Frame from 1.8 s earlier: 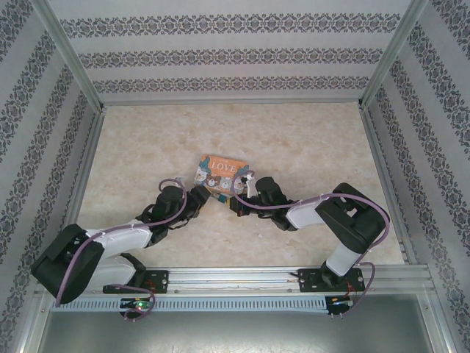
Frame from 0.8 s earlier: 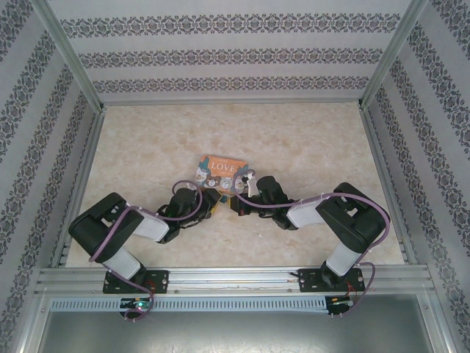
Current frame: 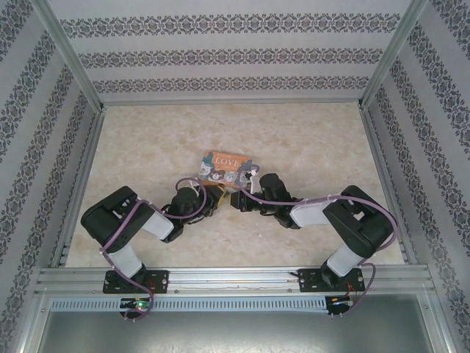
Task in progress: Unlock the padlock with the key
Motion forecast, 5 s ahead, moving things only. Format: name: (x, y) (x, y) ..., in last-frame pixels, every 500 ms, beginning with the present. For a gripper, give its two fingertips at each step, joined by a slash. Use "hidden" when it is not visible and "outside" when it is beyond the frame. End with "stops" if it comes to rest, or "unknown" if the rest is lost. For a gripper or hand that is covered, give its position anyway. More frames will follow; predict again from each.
robot's right gripper: (229, 198)/(231, 198) (237, 189)/(244, 186) (244, 191)/(252, 181) (241, 201)/(246, 188) (234, 204)/(237, 195) (230, 199)/(231, 193) (228, 200)/(229, 195) (227, 195)/(227, 194) (227, 193)/(227, 193) (226, 191)/(226, 191) (228, 195)/(228, 195)

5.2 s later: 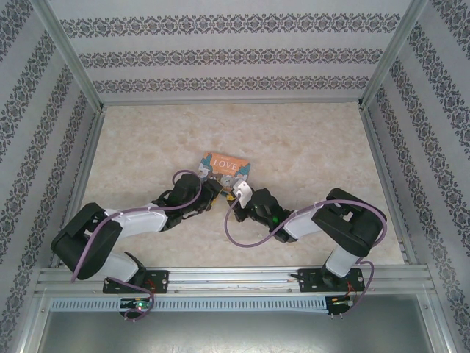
small teal padlock: (224, 192) (225, 195) (224, 197) (223, 199) (222, 199) (221, 201) stops
small metal key: (229, 196) (231, 199) (231, 202) hidden hidden hidden hidden (219, 212) (218, 211) hidden (218, 213)
robot's left gripper: (217, 195)/(222, 187) (199, 184)/(206, 175) (185, 186)/(196, 178) (185, 185)/(196, 178) (185, 182)/(197, 176) (185, 182)/(197, 176) (185, 180)/(197, 175) (185, 177)/(197, 171) (184, 178)/(196, 172) (189, 176)/(200, 169) (193, 179)/(203, 173)
robot's right gripper: (229, 196)/(229, 196) (230, 200)/(230, 200) (228, 203)/(228, 203) (225, 206)/(225, 206) (223, 206)/(223, 206) (223, 207)/(223, 207) (222, 209)/(224, 209) (227, 209)/(231, 209) (222, 204)/(242, 204) (218, 208)/(236, 207) (217, 200)/(235, 199)

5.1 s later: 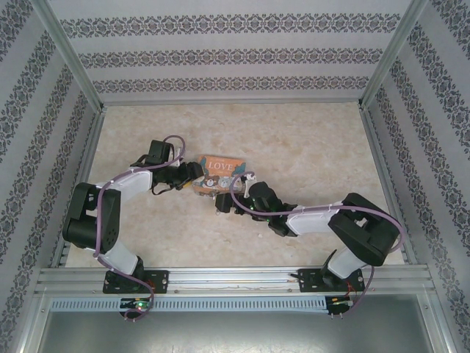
small teal padlock: (218, 203) (221, 197) (222, 195) (223, 195) (223, 194) (222, 193) (221, 194) (220, 194) (222, 195) (223, 194) (225, 192)
small metal key: (218, 213) (216, 203) (218, 201) (220, 201) (221, 200) (220, 200) (217, 200) (217, 200) (220, 201) (221, 200) (222, 198)
robot's left gripper: (193, 181)/(203, 175) (196, 185)/(205, 178) (197, 180)/(207, 173) (191, 153)/(201, 147) (204, 159)/(211, 154) (207, 164)/(215, 159) (206, 166)/(214, 161) (206, 166)/(214, 161) (206, 166)/(214, 161) (206, 166)/(214, 161) (206, 172)/(214, 167)
robot's right gripper: (217, 197)/(236, 197) (223, 181)/(241, 182) (232, 173)/(249, 175) (233, 181)/(246, 183) (220, 187)/(232, 189) (216, 185)/(227, 186) (216, 185)/(225, 187) (219, 188)/(223, 189) (222, 188)/(223, 189) (224, 188)/(224, 188) (228, 186)/(228, 186)

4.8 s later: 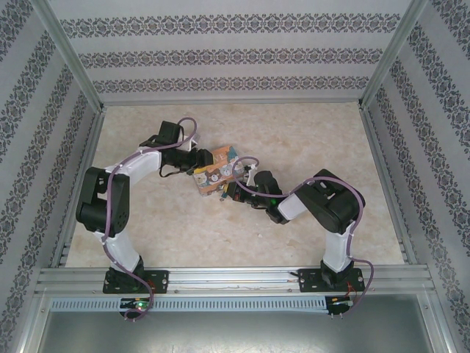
small teal padlock: (224, 193) (227, 190) (231, 188) (235, 185) (239, 182) (252, 187) (254, 200) (249, 215) (242, 226) (238, 230) (233, 230)
small metal key: (222, 199) (223, 196) (227, 193) (231, 190) (235, 188) (250, 192) (253, 206) (250, 221) (244, 232) (240, 237) (235, 237)
robot's left gripper: (206, 169)/(214, 165) (207, 172)/(215, 168) (207, 172)/(215, 168) (207, 172)/(215, 168) (208, 172)/(216, 167) (196, 158)/(206, 155) (170, 156)/(189, 158) (161, 159)/(185, 164) (156, 160)/(181, 165) (157, 165)/(182, 170) (158, 164)/(183, 168)
robot's right gripper: (226, 187)/(226, 187) (229, 183)/(229, 183) (230, 181)/(230, 181) (233, 179)/(233, 179) (241, 176)/(241, 176) (253, 177)/(253, 177) (257, 185)/(257, 185) (247, 209)/(247, 209) (238, 220)/(238, 220) (236, 226)/(236, 226) (229, 227)/(229, 227)

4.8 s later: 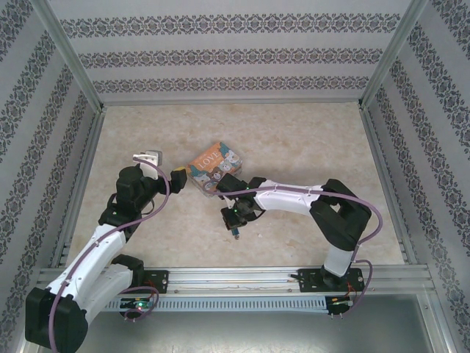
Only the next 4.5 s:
robot's left gripper: (158, 163)/(183, 168) (158, 164)/(183, 168) (158, 164)/(183, 168) (158, 163)/(182, 168) (154, 163)/(180, 168) (141, 165)/(169, 168) (132, 168)/(161, 170) (128, 170)/(156, 169) (125, 172)/(152, 168) (136, 170)/(161, 169)
robot's right gripper: (231, 226)/(231, 226) (227, 227)/(227, 227) (226, 227)/(226, 227) (226, 227)/(231, 225) (232, 214)/(243, 211) (263, 172)/(281, 171) (306, 163)/(333, 167) (307, 165)/(333, 165) (301, 167)/(326, 166) (302, 158)/(327, 158)

